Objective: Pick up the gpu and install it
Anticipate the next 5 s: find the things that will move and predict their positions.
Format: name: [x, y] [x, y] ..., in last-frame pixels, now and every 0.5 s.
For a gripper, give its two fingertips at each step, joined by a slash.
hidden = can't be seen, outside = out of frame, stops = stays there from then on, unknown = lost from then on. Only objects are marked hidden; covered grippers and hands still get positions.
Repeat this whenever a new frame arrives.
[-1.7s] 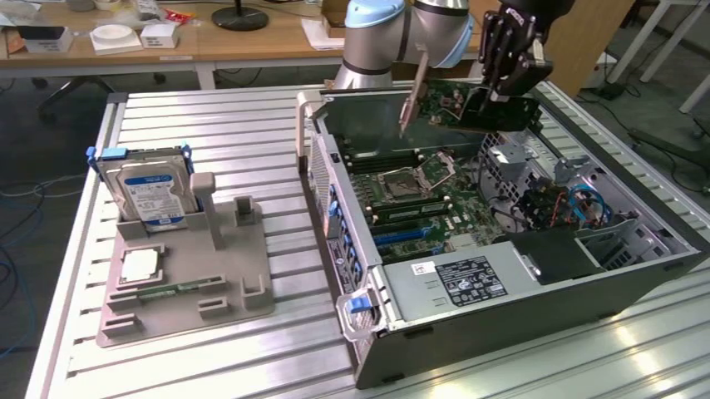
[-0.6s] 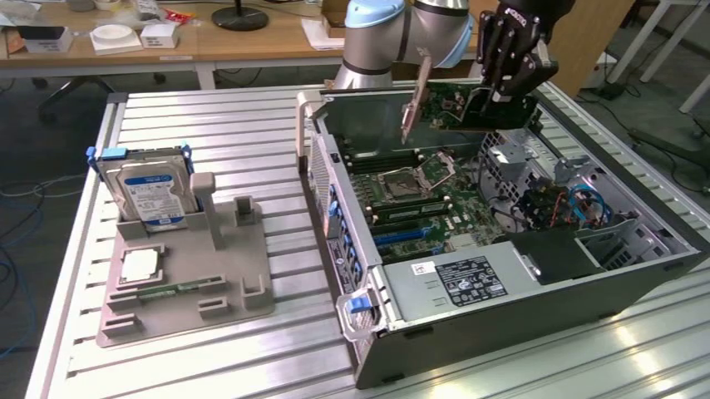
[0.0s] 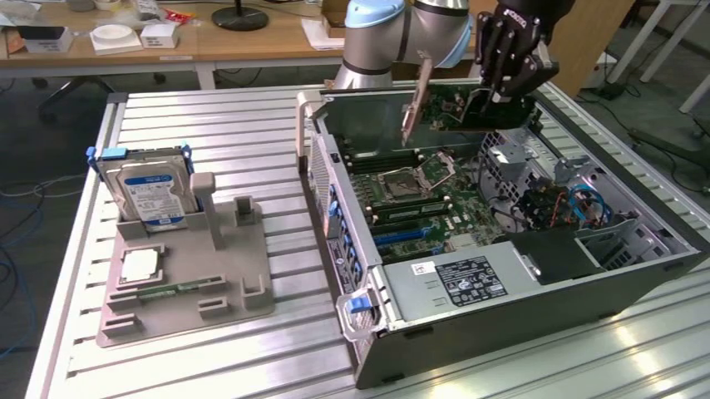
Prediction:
green graphics card: [468, 106] [467, 110] [465, 113] [462, 117] [455, 124] [449, 131] [448, 134] [448, 135] [447, 139] [443, 145] [439, 148]
gripper: [481, 109]/[487, 117] [479, 111]/[486, 119] [478, 115]/[484, 123] [474, 121]/[479, 129] [466, 127]/[472, 135] [461, 133]/[466, 141] [459, 137]/[465, 145] [459, 137]/[465, 145] [458, 140]/[464, 148] [455, 145]/[461, 153] [451, 148]/[456, 157]

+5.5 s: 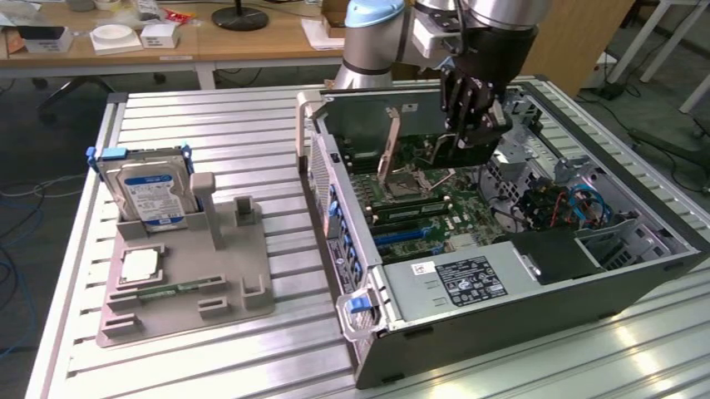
green graphics card: [436, 151] [433, 154] [430, 157] [429, 158] [428, 161] [426, 163] [424, 166] [422, 169] [420, 172] stops
gripper: [449, 151]/[455, 159] [448, 154]/[453, 163] [443, 157]/[448, 165] [442, 158]/[447, 167] [440, 160]/[445, 168] [438, 162]/[443, 170] [435, 165]/[440, 173] [431, 169]/[437, 177] [430, 171]/[435, 179] stops

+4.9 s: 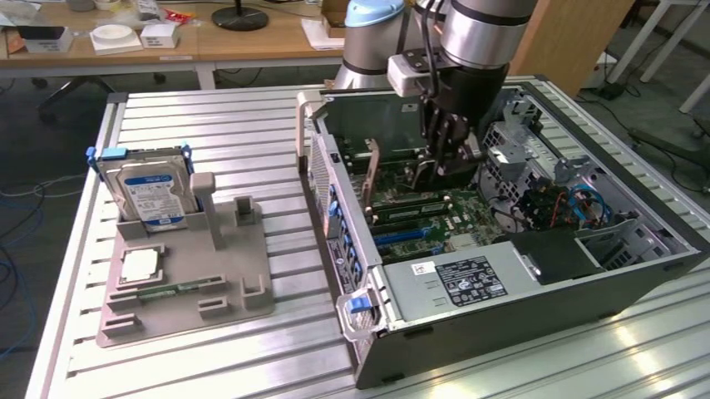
green graphics card: [419, 176] [419, 178] [419, 180] [419, 182] [419, 185] [418, 187] [417, 189] [416, 191] stops
gripper: [431, 175]/[436, 184] [432, 178]/[437, 186] [430, 179]/[435, 188] [430, 181]/[435, 190] [430, 183]/[435, 192] [429, 186]/[434, 195] [428, 188]/[433, 197] [426, 190]/[431, 199] stops

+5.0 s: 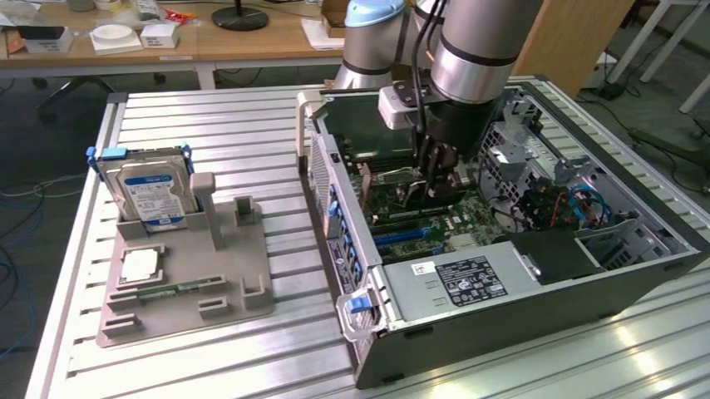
green graphics card: [414, 195] [414, 198] [413, 200] [411, 202] [411, 204] [410, 206] stops
gripper: [422, 194]/[427, 203] [422, 196]/[427, 205] [422, 199]/[426, 209] [420, 201]/[425, 210] [419, 203]/[424, 212] [418, 204]/[423, 214] [418, 207]/[422, 216] stops

